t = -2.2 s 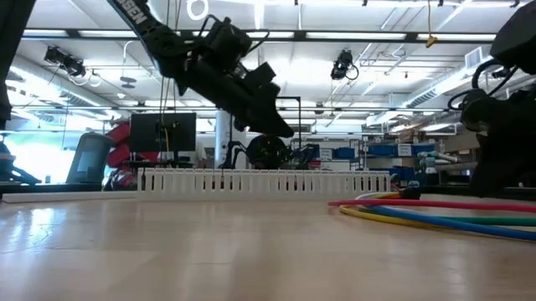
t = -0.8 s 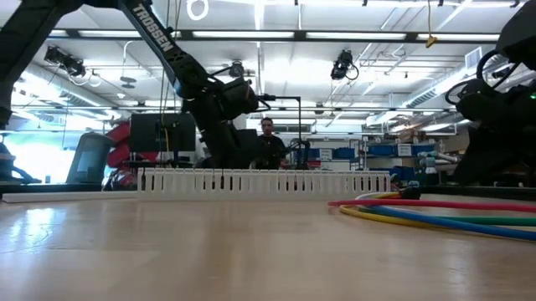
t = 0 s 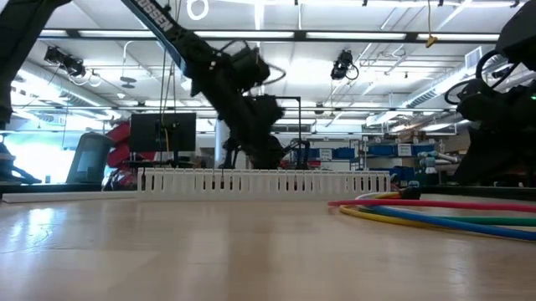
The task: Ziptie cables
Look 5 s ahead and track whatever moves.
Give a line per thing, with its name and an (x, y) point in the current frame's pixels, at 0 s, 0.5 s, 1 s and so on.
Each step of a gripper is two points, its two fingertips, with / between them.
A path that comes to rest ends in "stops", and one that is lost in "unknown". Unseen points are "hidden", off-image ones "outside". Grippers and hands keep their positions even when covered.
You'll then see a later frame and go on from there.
black zip tie: hidden (317, 135) (318, 134) (319, 136) (318, 146) (321, 143) (322, 141) (318, 145) (310, 154) (306, 153) (304, 142)
bundle of multicolored cables: (434, 215) (434, 215) (434, 215) (434, 215) (433, 215) (433, 215) (431, 215) (425, 215) (422, 216) (422, 216) (411, 212)
robot's left gripper: (277, 165)/(277, 165) (312, 135)/(312, 135) (316, 137)/(316, 137) (318, 133)/(318, 133) (316, 148)/(316, 148) (318, 145)/(318, 145) (319, 144)/(319, 144) (317, 146)/(317, 146) (310, 157)/(310, 157) (298, 152)/(298, 152) (307, 129)/(307, 129)
robot's right gripper: (456, 179)/(460, 182) (465, 174)/(467, 178) (474, 173)/(476, 178) (442, 182)/(449, 189) (411, 179)/(420, 189) (399, 185)/(410, 196) (383, 179)/(395, 189) (367, 189)/(381, 196) (353, 209)/(361, 212) (385, 202)/(385, 202) (318, 171)/(318, 171)

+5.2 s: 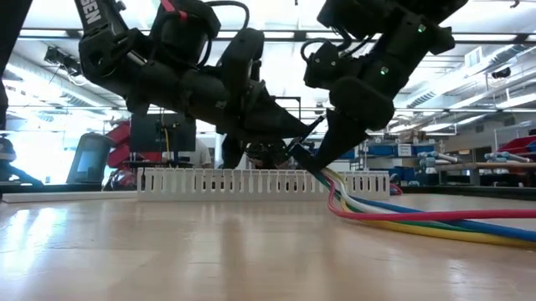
black zip tie: (303, 138) (301, 145) (298, 152) (296, 163) (297, 169) (296, 169) (294, 169) (292, 170) stops
white slotted cable duct: (264, 185) (264, 185) (264, 185) (265, 185) (270, 185) stops
robot's left gripper: (306, 131)/(306, 131) (305, 136)/(305, 135) (303, 139)/(307, 130) (297, 139)/(301, 131) (283, 138)/(286, 129) (282, 141)/(285, 132) (281, 143)/(285, 134) (276, 155)/(280, 147) (275, 160)/(279, 152) (271, 168)/(274, 162) (268, 190)/(268, 191)
robot's right gripper: (313, 166)/(313, 166) (302, 153)/(302, 153) (301, 152)/(301, 152) (302, 153)/(302, 153) (302, 154)/(302, 154) (300, 152)/(300, 152) (295, 148)/(295, 148) (290, 143)/(290, 143) (305, 156)/(305, 156) (304, 160)/(308, 162) (331, 175)/(333, 175)

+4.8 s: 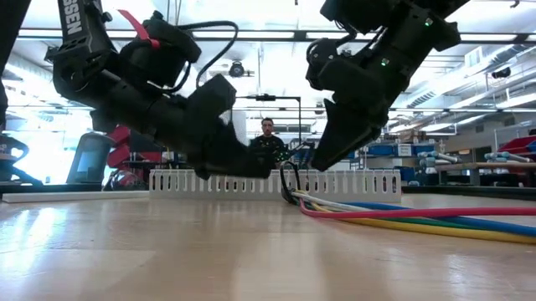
black zip tie: (290, 171) (291, 171) (292, 171) (295, 171) (297, 171) (285, 171) (284, 172) (283, 173) (298, 175) stops
bundle of multicolored cables: (409, 217) (409, 217) (409, 217) (408, 217) (404, 213) (397, 210) (394, 209) (392, 208) (399, 209) (401, 213) (403, 213)
robot's left gripper: (268, 176)/(269, 174) (274, 183)/(273, 189) (290, 170)/(284, 180) (297, 190)/(290, 200) (283, 199)/(282, 201) (261, 205)/(261, 205) (249, 206)/(249, 206) (253, 202)/(253, 202) (283, 192)/(283, 192) (285, 188)/(285, 188) (286, 186)/(286, 186)
robot's right gripper: (315, 165)/(318, 167) (351, 192)/(353, 191) (359, 202)/(361, 201) (354, 199)/(356, 198) (354, 198)/(356, 197) (338, 181)/(341, 181) (313, 169)/(317, 171) (382, 162)/(382, 170) (338, 151)/(341, 161) (329, 170)/(334, 179) (334, 184)/(340, 194)

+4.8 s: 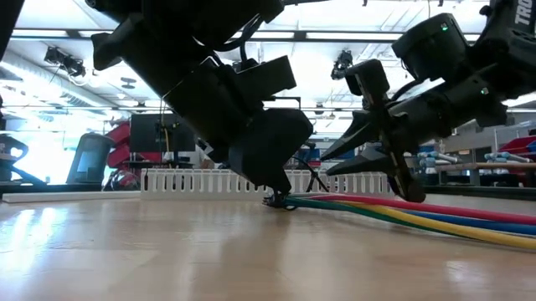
black zip tie: (299, 179) (299, 179) (299, 179) (299, 179) (300, 179) (297, 184) (293, 191) (290, 197) stops
robot's left gripper: (286, 187)/(286, 187) (285, 187)/(285, 187) (284, 187)/(284, 187) (286, 185)/(286, 186) (290, 188)/(290, 188) (292, 190)/(292, 190) (269, 197)/(271, 198) (250, 178)/(252, 180) (244, 191)/(246, 191) stops
robot's right gripper: (327, 174)/(333, 184) (338, 194)/(342, 201) (350, 194)/(350, 194) (345, 176)/(344, 175) (328, 190)/(325, 183) (324, 193)/(324, 193) (326, 189)/(326, 189) (329, 183)/(329, 183) (339, 192)/(338, 189) (326, 198)/(322, 190) (339, 212)/(337, 211)

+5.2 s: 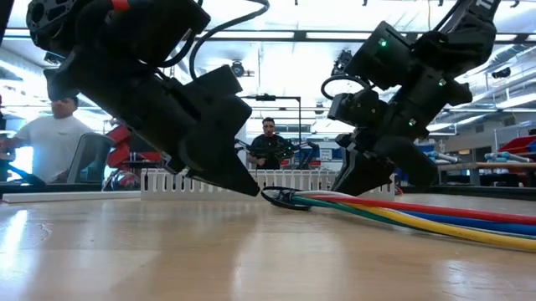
black zip tie: (284, 197) (307, 189) (307, 173) (307, 164) (307, 163) (308, 161) (311, 160) (314, 154) (315, 149) (315, 147) (316, 145)
robot's left gripper: (255, 191)/(257, 191) (274, 144)/(276, 143) (291, 137)/(292, 134) (304, 118)/(305, 115) (311, 102)/(312, 96) (314, 127)/(315, 118) (323, 115)/(323, 106) (326, 112)/(326, 112) (329, 117)/(329, 117) (326, 118)/(326, 118) (323, 119)/(323, 119)
robot's right gripper: (340, 213)/(340, 212) (342, 178)/(342, 178) (316, 128)/(316, 128) (317, 122)/(317, 122) (316, 120)/(316, 120) (315, 119)/(315, 119) (315, 118)/(315, 118) (328, 106)/(328, 106) (374, 157)/(374, 157) (333, 133)/(334, 137) (318, 117)/(321, 126)

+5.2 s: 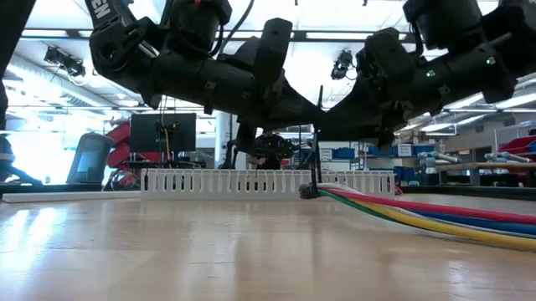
black zip tie: (317, 144) (316, 145) (316, 146) (317, 143) (320, 140) (327, 137) (327, 140) (327, 142) (325, 142) stops
bundle of multicolored cables: (416, 215) (415, 216) (415, 217) (416, 216) (418, 215) (420, 217) (427, 221) stops
robot's left gripper: (324, 116)/(324, 116) (324, 117)/(324, 117) (323, 119)/(323, 119) (324, 113)/(324, 113) (323, 100)/(323, 100) (324, 94)/(324, 94) (324, 93)/(324, 93) (331, 88)/(331, 88) (336, 93)/(336, 93) (336, 94)/(336, 94) (334, 99)/(334, 99)
robot's right gripper: (315, 126)/(317, 134) (304, 118)/(306, 126) (307, 129)/(307, 130) (314, 140)/(314, 141) (319, 146)/(320, 147) (330, 157)/(330, 159) (348, 175)/(348, 180) (355, 181)/(354, 186) (343, 174)/(344, 180) (363, 149)/(363, 149) (344, 161)/(344, 161)

